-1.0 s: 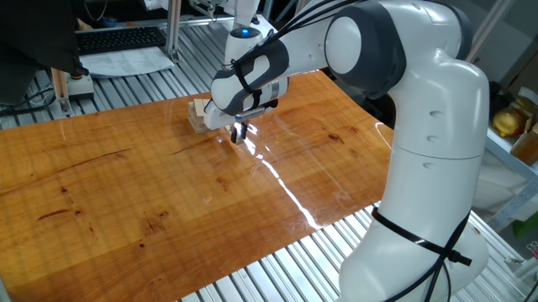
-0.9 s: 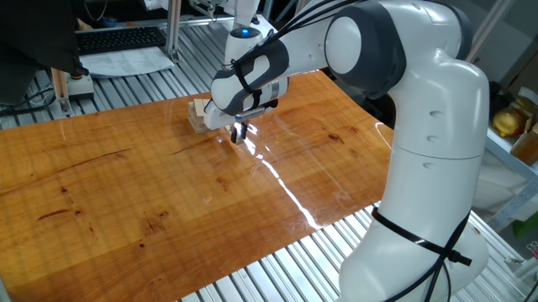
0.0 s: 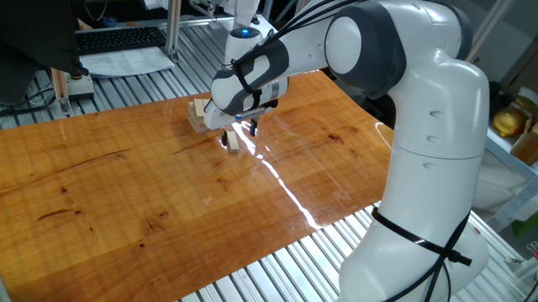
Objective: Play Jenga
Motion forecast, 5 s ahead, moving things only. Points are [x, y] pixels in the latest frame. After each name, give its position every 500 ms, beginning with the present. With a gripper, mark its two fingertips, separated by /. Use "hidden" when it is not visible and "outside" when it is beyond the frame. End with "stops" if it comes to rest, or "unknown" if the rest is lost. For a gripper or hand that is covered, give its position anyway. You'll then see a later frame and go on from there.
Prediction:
gripper: [241, 139]/[236, 140] [249, 131]/[225, 140] [247, 124]/[222, 132] [245, 113]/[221, 122] [245, 111]/[220, 120] [245, 111]/[220, 120] [245, 111]/[220, 120] [232, 110]/[232, 110] [232, 104]/[232, 104] stops

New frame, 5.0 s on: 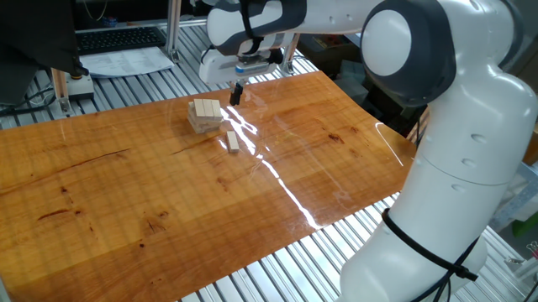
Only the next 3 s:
gripper: [235, 104]/[235, 104] [235, 103]/[235, 103] [241, 96]/[241, 96] [249, 95]/[249, 95] [243, 100]/[243, 100] stops

